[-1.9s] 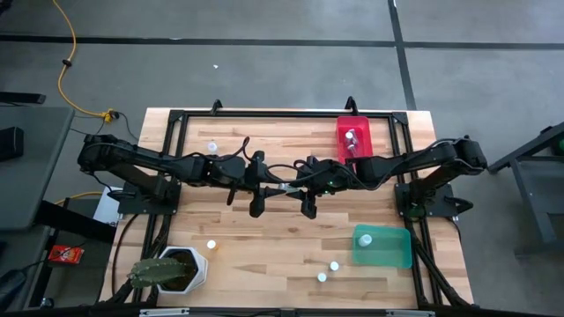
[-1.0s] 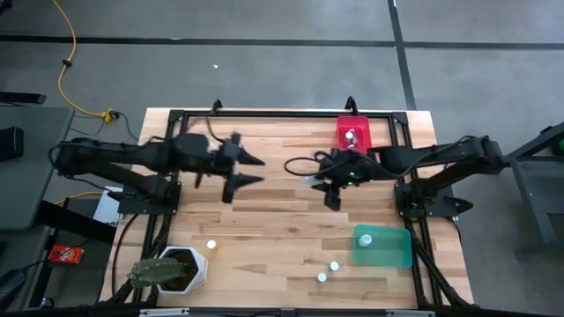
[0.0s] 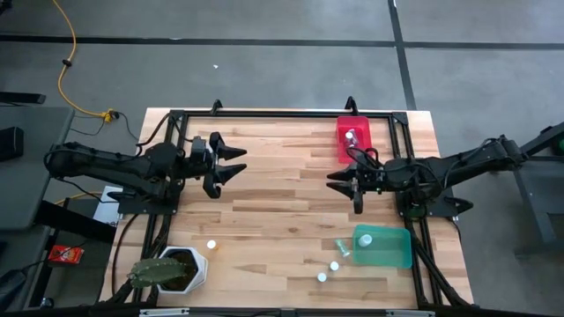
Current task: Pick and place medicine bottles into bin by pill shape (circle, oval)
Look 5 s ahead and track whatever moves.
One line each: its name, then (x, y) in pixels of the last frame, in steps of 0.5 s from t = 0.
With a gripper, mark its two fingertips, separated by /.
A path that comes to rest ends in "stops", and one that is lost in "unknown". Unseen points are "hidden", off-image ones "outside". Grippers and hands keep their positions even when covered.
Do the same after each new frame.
pale green pill bottle: (342, 247) (342, 248) (342, 248) (342, 248) (342, 248) (341, 246) (339, 234) (333, 220) (321, 200) (315, 188) (314, 185)
robot's right gripper: (326, 184)/(327, 177) (331, 223)/(330, 215) (346, 237)/(335, 225) (337, 245)/(342, 230) (336, 249)/(346, 237) (334, 251)/(343, 241) (335, 243)/(338, 239) (319, 216)/(321, 212) (308, 193)/(309, 189) (312, 183)/(313, 178) (311, 182)/(312, 177)

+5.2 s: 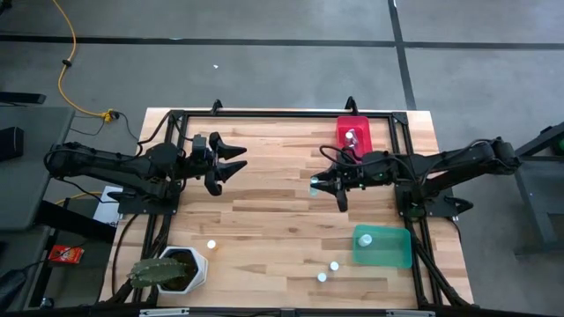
pale green pill bottle: (314, 186) (336, 209) (369, 234) hidden hidden hidden hidden (382, 243) stops
robot's left gripper: (247, 151)/(247, 162) (247, 152)/(248, 163) (248, 152)/(248, 163) (247, 152)/(248, 163) (247, 151)/(248, 163) (247, 151)/(248, 163) (247, 151)/(248, 163) (247, 151)/(248, 163) (247, 151)/(248, 163) (247, 148)/(248, 160) (234, 128)/(242, 135)
robot's right gripper: (311, 185)/(311, 180) (329, 204)/(329, 199) (366, 245)/(366, 241) (387, 250)/(388, 246) (387, 244)/(389, 240) (385, 246)/(388, 240) (375, 243)/(380, 232) (328, 204)/(331, 194) (316, 180)/(318, 168) (316, 180)/(318, 168) (316, 176)/(319, 163)

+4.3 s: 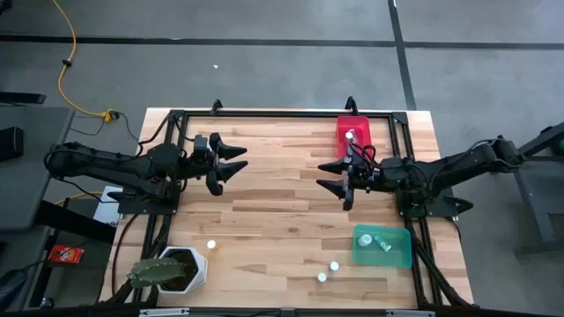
clear white-capped pill bottle: (212, 148) (212, 148) (212, 148) (212, 148) hidden hidden hidden (250, 133) (271, 144) (281, 150) (285, 154)
robot's left gripper: (247, 151)/(248, 163) (244, 142)/(247, 152) (214, 124)/(225, 128) (210, 136)/(221, 140) (204, 149)/(215, 151) (207, 148)/(218, 147) (211, 145)/(217, 145) (235, 135)/(240, 136) (270, 137)/(272, 141) (281, 147)/(283, 152) (284, 149)/(286, 155)
robot's right gripper: (316, 180)/(318, 168) (316, 180)/(318, 168) (316, 176)/(319, 164) (316, 167)/(321, 158) (316, 158)/(321, 150) (316, 160)/(320, 152) (316, 161)/(320, 152) (316, 157)/(320, 148) (306, 160)/(310, 149) (294, 167)/(297, 152) (285, 168)/(288, 153)

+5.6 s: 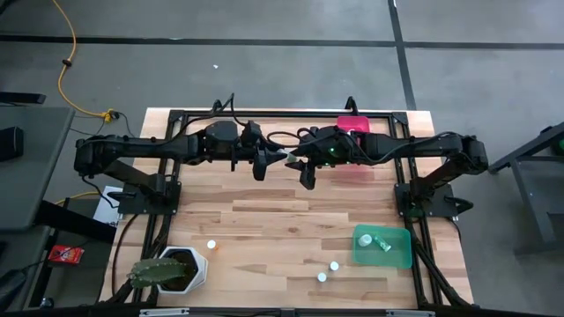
clear white-capped pill bottle: (288, 156) (318, 156) (338, 150) (343, 142) (352, 139) (346, 144) (343, 149) hidden hidden hidden hidden
robot's left gripper: (284, 148)/(286, 154) (266, 132)/(269, 142) (265, 141)/(265, 152) (264, 142)/(264, 154) (264, 141)/(264, 154) (264, 141)/(264, 154) (265, 142)/(264, 154) (265, 143)/(264, 155) (268, 153)/(268, 164) (225, 199)/(234, 206) (209, 235)/(220, 241)
robot's right gripper: (287, 164)/(288, 157) (322, 161)/(324, 154) (337, 152)/(340, 147) (339, 147)/(343, 143) (350, 146)/(357, 144) (344, 150)/(353, 148) (327, 141)/(334, 135) (322, 161)/(322, 147) stops

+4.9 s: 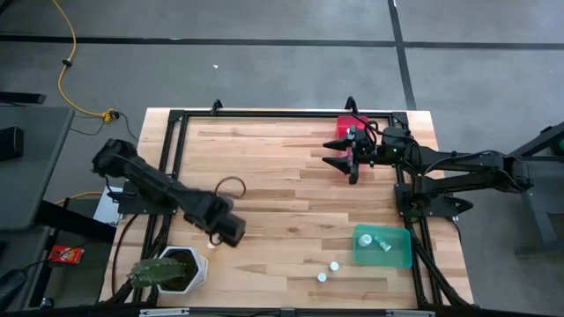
amber pill bottle: (213, 246) hidden hidden hidden (266, 186) (291, 173) (302, 168) (302, 168) (302, 167) (303, 166) (312, 158)
robot's left gripper: (212, 229)/(223, 235) (207, 242)/(218, 248) (207, 244)/(215, 248) (213, 239)/(217, 242) (260, 185)/(263, 189) (286, 171)/(288, 175) (297, 165)/(298, 170) (296, 165)/(298, 170) (296, 165)/(298, 171) (299, 160)/(301, 166) (291, 144)/(292, 152)
robot's right gripper: (322, 158)/(323, 146) (322, 159)/(323, 146) (322, 159)/(323, 146) (322, 158)/(323, 146) (320, 172)/(319, 160) (303, 176)/(304, 163) (301, 179)/(303, 166) (301, 175)/(303, 167) (302, 173)/(302, 168) (303, 173)/(303, 168) (317, 165)/(318, 160)

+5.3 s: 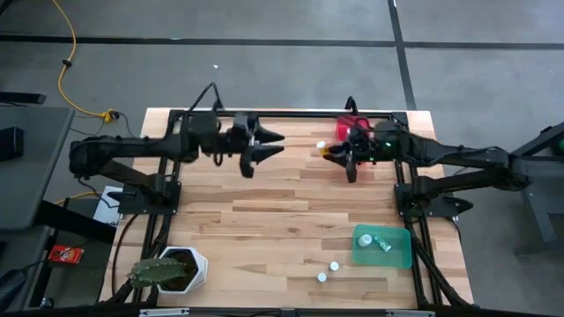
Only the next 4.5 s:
amber pill bottle: (323, 149) (325, 149) (339, 184) (370, 232) (383, 249) (382, 250) stops
robot's left gripper: (285, 139)/(284, 148) (278, 151)/(277, 158) (279, 152)/(278, 160) (279, 153)/(278, 161) (279, 152)/(278, 160) (279, 152)/(278, 159) (279, 152)/(278, 160) (278, 146)/(278, 154) (279, 155)/(279, 164) (270, 159)/(269, 169)
robot's right gripper: (323, 157)/(324, 152) (324, 156)/(324, 152) (333, 184)/(333, 180) (381, 250)/(382, 246) (389, 254)/(392, 251) (383, 255)/(387, 250) (376, 252)/(379, 246) (347, 204)/(349, 194) (323, 177)/(326, 166) (308, 169)/(312, 159)

